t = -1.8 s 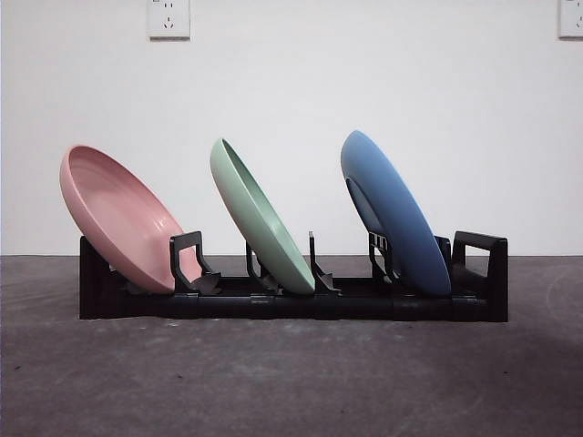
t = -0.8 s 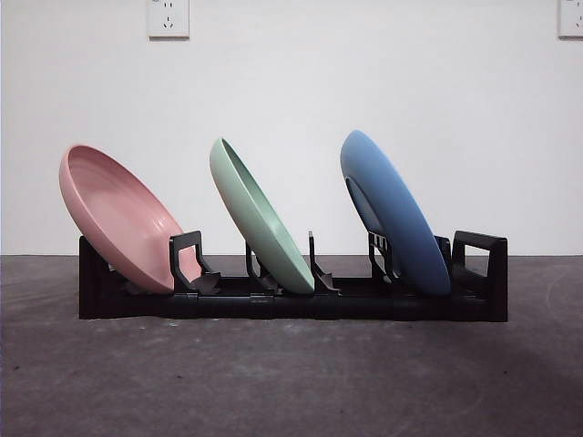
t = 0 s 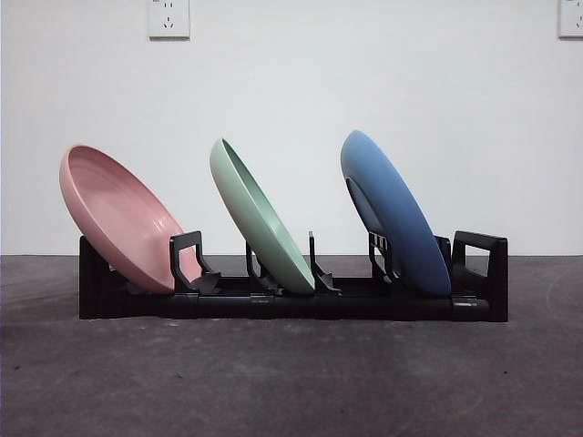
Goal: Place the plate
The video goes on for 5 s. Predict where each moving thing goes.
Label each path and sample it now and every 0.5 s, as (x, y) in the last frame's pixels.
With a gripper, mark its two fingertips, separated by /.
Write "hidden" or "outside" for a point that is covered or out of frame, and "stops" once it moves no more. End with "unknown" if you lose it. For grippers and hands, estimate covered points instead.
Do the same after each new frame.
blue plate: (395, 213) (395, 213) (395, 213) (395, 213) (394, 212) (391, 205) (376, 70) (382, 53) (335, 174) (295, 311) (279, 326)
right gripper: outside (574, 47)/(581, 71) (426, 34)/(473, 65) (364, 95)/(404, 115) (336, 136)/(363, 142) (343, 147)/(356, 140) outside outside (330, 215)/(351, 202) (278, 344)/(299, 321) (249, 353)/(271, 330)

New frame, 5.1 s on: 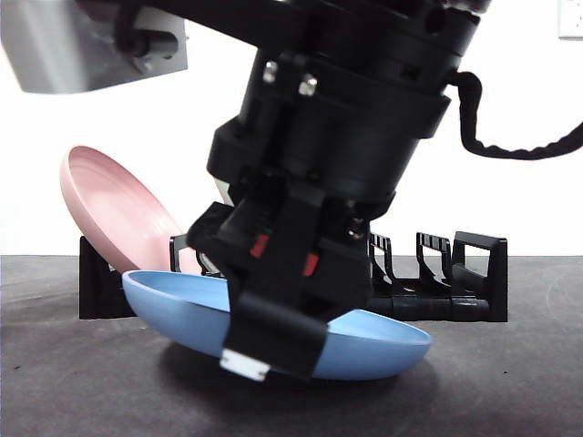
blue plate: (277, 325) (273, 348) (272, 355) stops
pink plate: (129, 219) (129, 219) (129, 219) (129, 219) (129, 219) (129, 219) (127, 210) (109, 161) (77, 83) (58, 41) (28, 35)
left gripper: outside outside outside (0, 62)/(62, 46) (43, 131)/(107, 117) (56, 167)/(103, 158) (64, 149)/(84, 156) (38, 100)/(59, 111) (2, 44)/(21, 56) outside outside
right gripper: (244, 351)/(266, 328) (222, 390)/(265, 352) (315, 101)/(350, 103) (505, 74)/(543, 89) (532, 82)/(570, 97) stops

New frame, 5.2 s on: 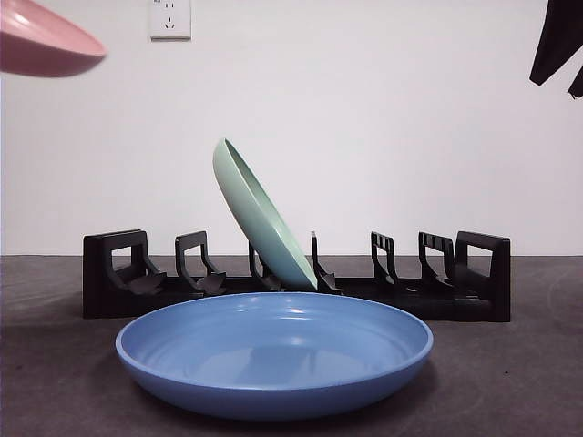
pink plate: (14, 32) (32, 158) (50, 197) (95, 223) (178, 269) (249, 314) (269, 334) (275, 337) stops
left gripper: outside outside outside outside outside (95, 296)/(114, 288) (111, 315)/(131, 312) (53, 189)/(130, 169) outside outside outside
right gripper: (536, 85)/(572, 97) (536, 85)/(572, 97) (533, 83)/(569, 96) (531, 81)/(567, 94) (531, 81)/(567, 94) (528, 80)/(564, 93) (522, 78)/(558, 92) (514, 74)/(553, 94) (378, 78)/(424, 108) (207, 101)/(247, 124) (196, 149)/(230, 157)

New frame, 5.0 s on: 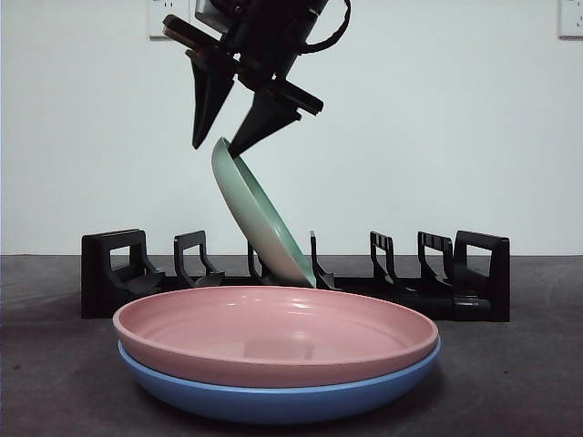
green plate: (262, 217) (260, 207) (274, 73) (301, 18) (330, 87) (336, 197) (304, 276) (286, 316) (279, 320) stops
right gripper: (196, 148)/(230, 157) (210, 149)/(224, 144) (209, 43)/(224, 39) outside outside (320, 193)/(338, 180) (308, 288)/(325, 270) (293, 324)/(311, 305) (230, 220)/(260, 187) (336, 49)/(361, 48) (536, 99)/(568, 99)

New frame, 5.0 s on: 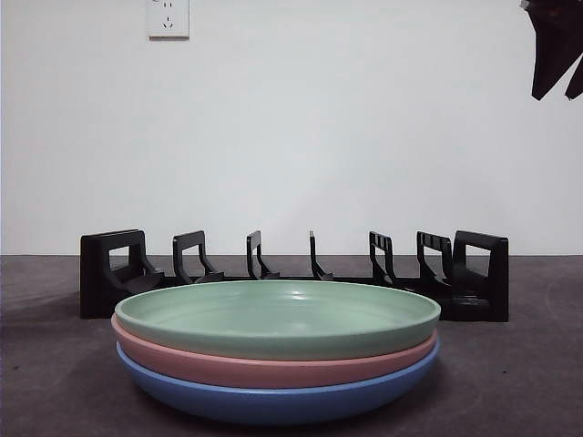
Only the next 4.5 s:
right gripper: (537, 99)/(569, 99) (532, 89)/(540, 90) (520, 71)/(526, 73) (511, 60)/(518, 63) (512, 53)/(518, 55) (513, 46)/(519, 47) outside outside outside outside

